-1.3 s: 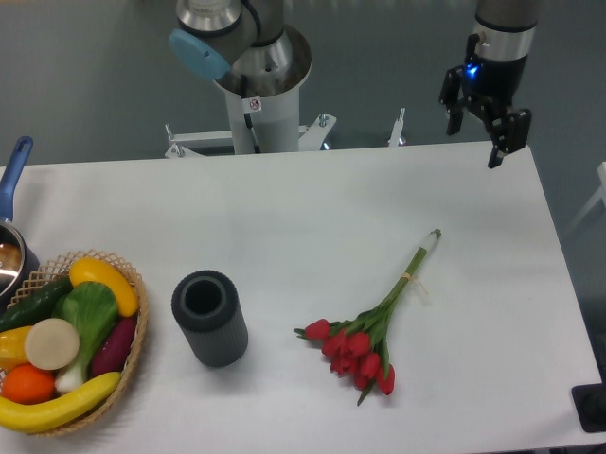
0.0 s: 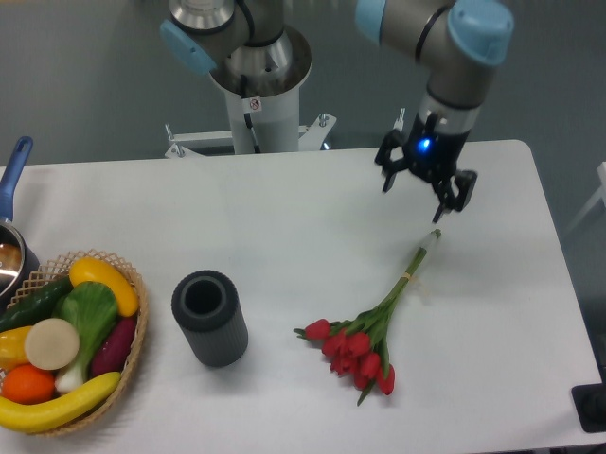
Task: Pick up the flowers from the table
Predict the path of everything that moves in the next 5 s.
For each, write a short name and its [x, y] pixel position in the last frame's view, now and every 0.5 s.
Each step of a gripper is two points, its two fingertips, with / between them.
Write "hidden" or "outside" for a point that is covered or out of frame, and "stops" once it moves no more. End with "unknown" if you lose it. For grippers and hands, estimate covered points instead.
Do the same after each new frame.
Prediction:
bouquet of red tulips: [369, 327] [369, 327] [369, 327] [369, 327] [369, 327] [366, 325] [364, 323] [369, 320] [368, 308] [359, 264] [370, 189]
gripper: [435, 215]/[390, 188] [414, 263]/[369, 236] [404, 293]/[361, 265] [406, 311]/[364, 284] [396, 318]/[356, 291] [385, 315]/[362, 300] [383, 312]/[368, 303] [386, 310]/[374, 303] [397, 293]/[383, 286] [373, 272]/[356, 265] [382, 208]/[362, 201]

